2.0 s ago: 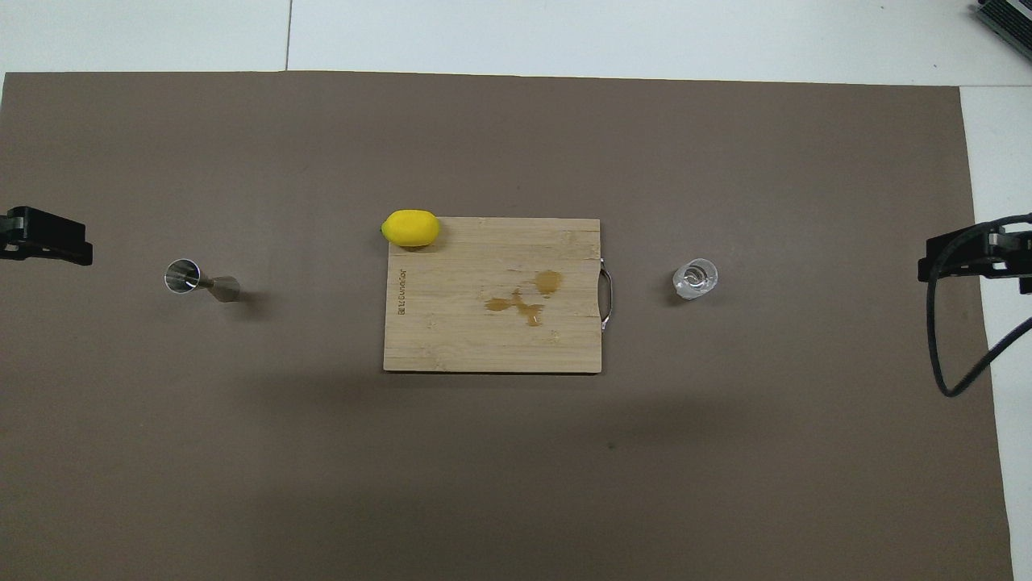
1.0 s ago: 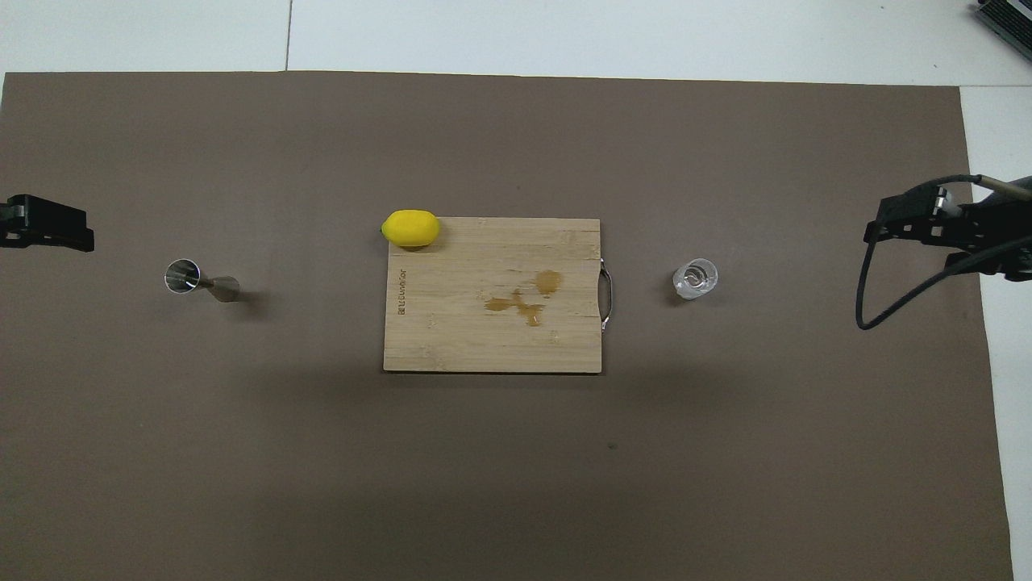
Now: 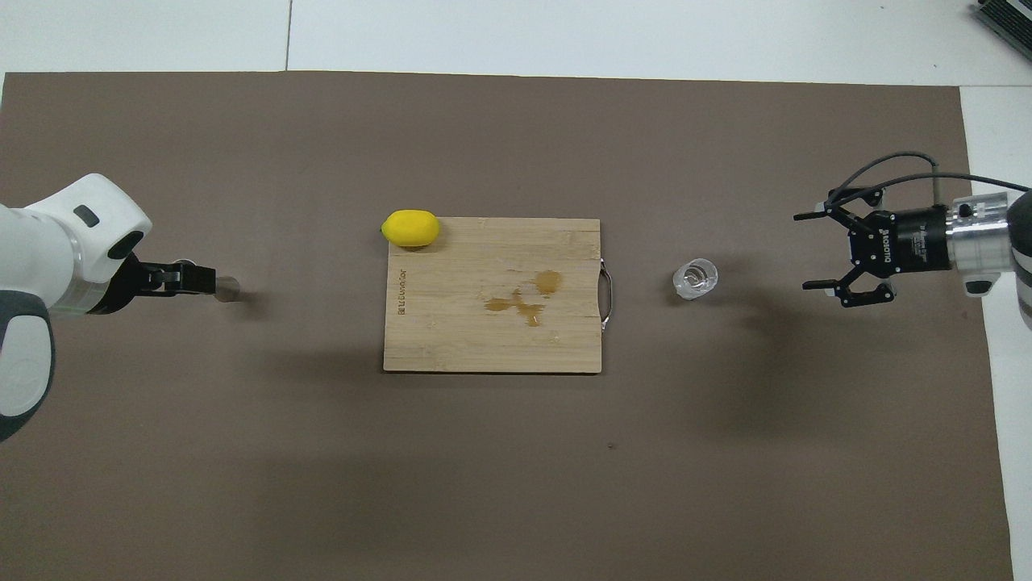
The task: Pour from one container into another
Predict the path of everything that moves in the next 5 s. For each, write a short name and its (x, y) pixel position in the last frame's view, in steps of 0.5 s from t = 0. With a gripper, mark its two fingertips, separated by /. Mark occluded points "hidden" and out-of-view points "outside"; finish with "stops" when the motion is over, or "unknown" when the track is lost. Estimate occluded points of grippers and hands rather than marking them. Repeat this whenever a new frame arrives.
small clear glass: (695, 279) (695, 279) (695, 279) (695, 279) (695, 279) (695, 279) (695, 278) (693, 270) (701, 254) (703, 239) (703, 245)
robot's left gripper: (205, 283)/(130, 285) (218, 291)/(142, 291) (214, 281)/(157, 290) (152, 274)/(120, 268) (134, 288)/(125, 258) (147, 295)/(155, 252) (133, 285)/(147, 233) (134, 297)/(144, 233) (144, 312)/(149, 248) (172, 318)/(170, 256) (181, 318)/(176, 258)
robot's right gripper: (805, 280)/(797, 218) (760, 278)/(764, 223) (726, 292)/(726, 238) (711, 304)/(711, 249) (702, 310)/(702, 257) (692, 309)/(692, 256) (686, 293)/(686, 264) (686, 283)/(685, 253) (690, 268)/(690, 236) stops

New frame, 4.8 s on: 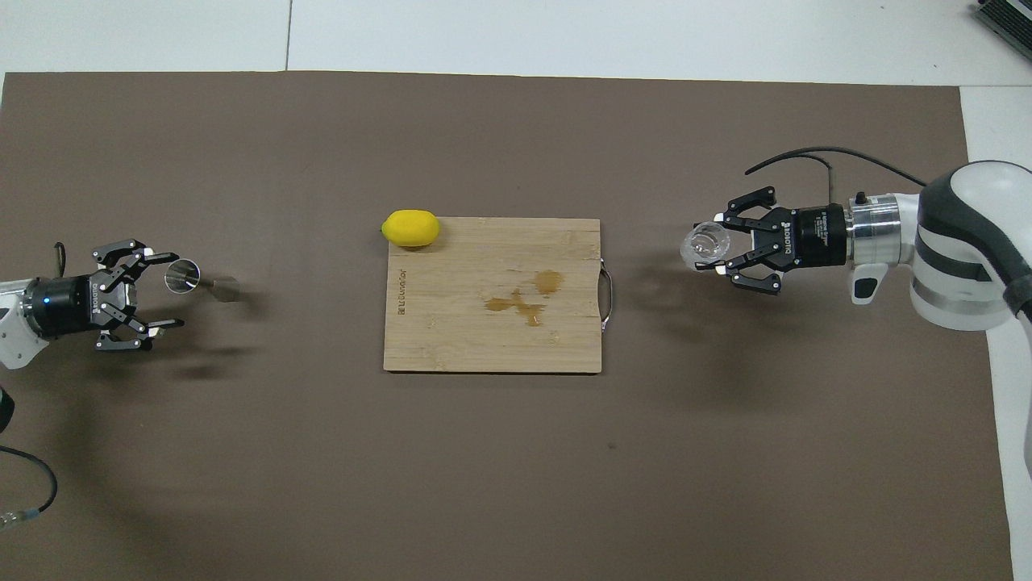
steel jigger: (200, 282) (200, 282) (200, 282) (202, 281) (220, 272) (279, 269) (351, 273) (439, 271) (514, 282) (526, 287) (529, 290)
small clear glass: (705, 245) (700, 244) (702, 243) (702, 234) (701, 218) (700, 214) (701, 212) (701, 211) (689, 216) (664, 221) (648, 230)
robot's left gripper: (178, 319)/(173, 258) (187, 314)/(181, 256) (195, 310)/(189, 255) (200, 296)/(196, 265) (216, 283)/(213, 250) (273, 276)/(273, 241) (357, 286)/(356, 251) (450, 283)/(445, 248) (530, 291)/(520, 258) (542, 297)/(530, 266) (546, 299)/(534, 268)
robot's right gripper: (695, 263)/(694, 230) (690, 261)/(689, 228) (692, 260)/(692, 227) (694, 254)/(695, 221) (687, 236)/(690, 201) (686, 234)/(689, 200) (688, 232)/(691, 197) (688, 232)/(691, 197) (677, 235)/(679, 200) (650, 242)/(651, 206) (624, 259)/(623, 223)

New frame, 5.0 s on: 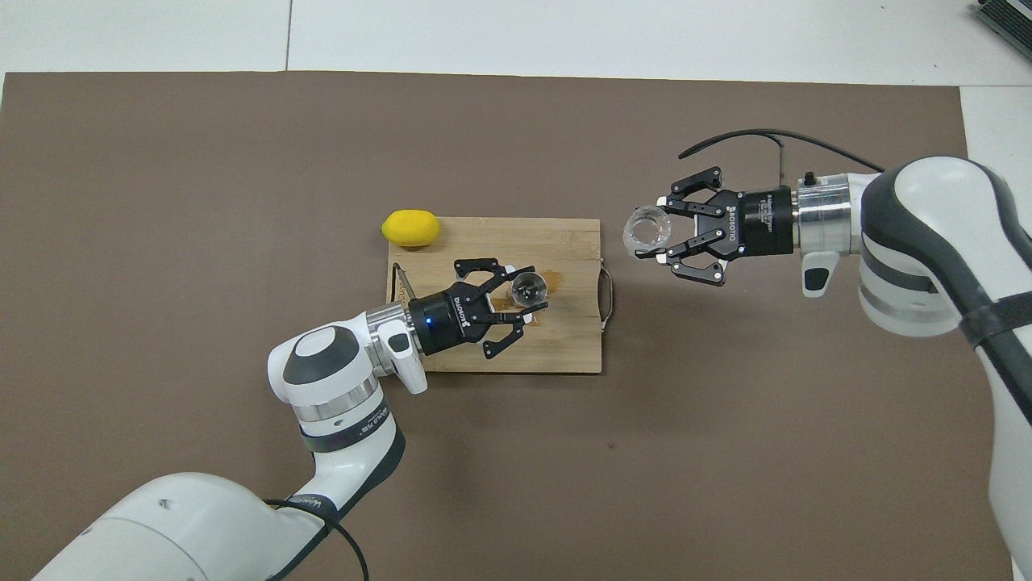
small clear glass: (647, 231) (622, 250) (613, 250) (595, 257) (584, 265) (573, 266) (566, 271) (561, 273) (556, 269) stops
robot's left gripper: (546, 299)/(534, 268) (546, 299)/(534, 268) (533, 307)/(511, 252) (497, 296)/(474, 239) (418, 318)/(401, 258) (313, 347)/(306, 284) (205, 357)/(210, 292) (97, 338)/(117, 269) (46, 339)/(72, 258) (97, 338)/(102, 253) (157, 329)/(117, 263)
robot's right gripper: (622, 262)/(620, 226) (608, 271)/(605, 236) (605, 272)/(602, 237) (593, 279)/(589, 243) (577, 286)/(571, 251) (575, 287)/(568, 252) (569, 292)/(562, 257) (569, 295)/(561, 261) (562, 286)/(557, 252) stops

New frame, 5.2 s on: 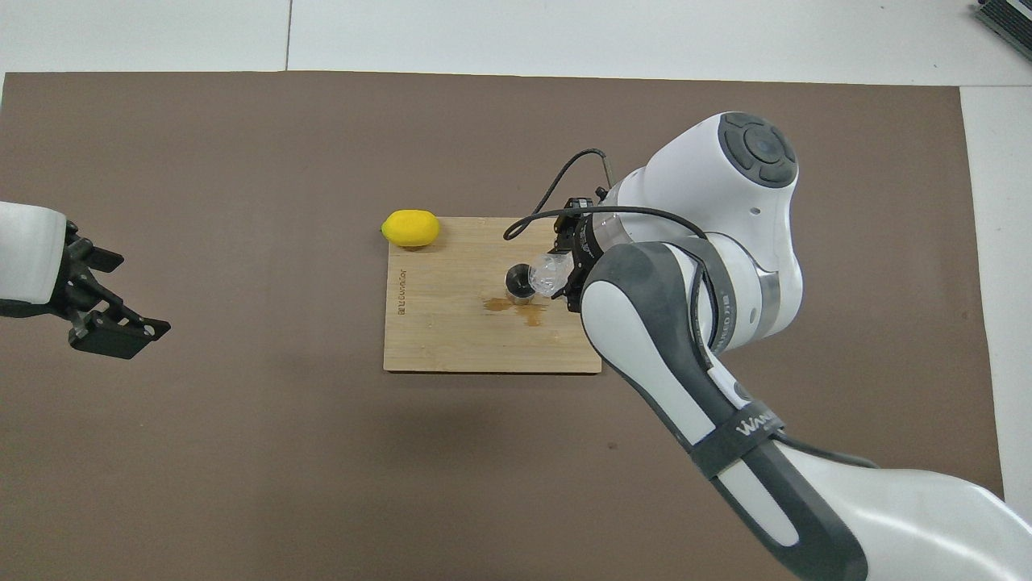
robot's left gripper: (162, 323)/(106, 270) (158, 314)/(89, 280) (117, 310)/(45, 284) (81, 312)/(5, 293) (87, 298)/(2, 288) (110, 258)/(27, 257) (102, 251)/(16, 255) (91, 251)/(5, 257) (89, 250)/(2, 257) stops

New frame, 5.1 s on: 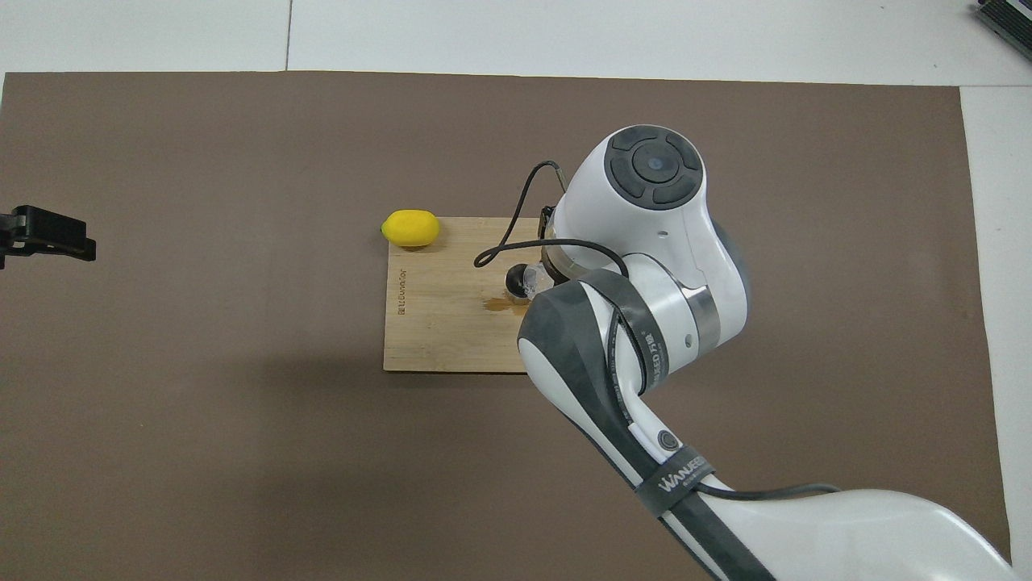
small clear glass: (540, 281) (539, 277) (553, 257) (606, 215) (674, 194) (716, 214) (714, 245) (715, 261) (719, 272) (714, 279) (715, 284)
robot's right gripper: (558, 297)/(548, 263) (550, 296)/(543, 261) (558, 280)/(552, 245) (601, 237)/(598, 201) (680, 212)/(681, 176) (711, 232)/(713, 198) (706, 260)/(706, 227) (710, 276)/(712, 246) (709, 286)/(711, 256) (705, 293)/(706, 263) (706, 298)/(706, 268)

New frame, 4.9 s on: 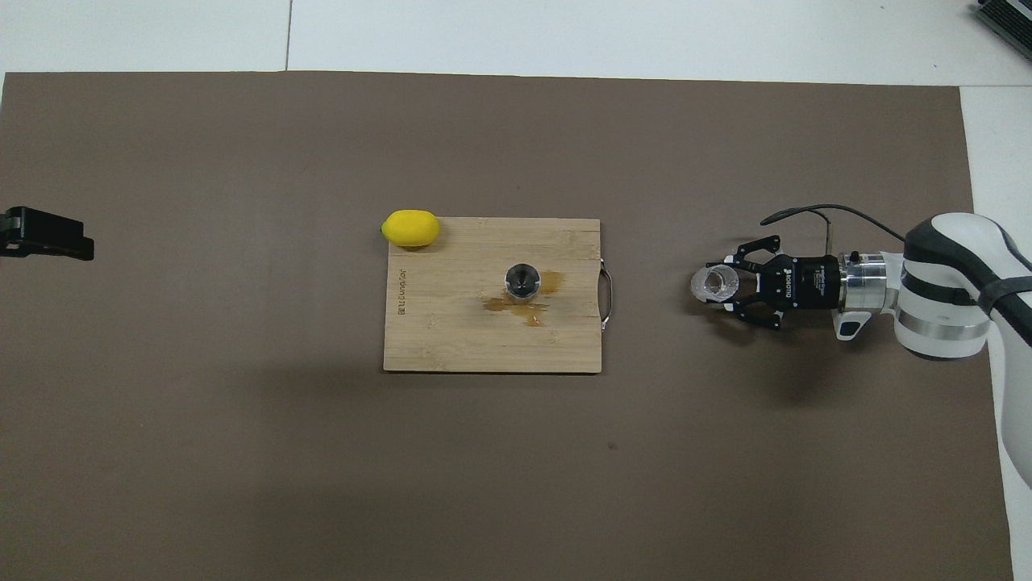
robot's right gripper: (705, 297)/(705, 267) (706, 298)/(706, 268) (714, 311)/(713, 256) (724, 308)/(721, 251) (765, 307)/(757, 245) (825, 313)/(789, 259) (881, 285)/(817, 252) (990, 291)/(903, 270) (1021, 295)/(927, 285) (1006, 297)/(911, 289) outside/(946, 287)

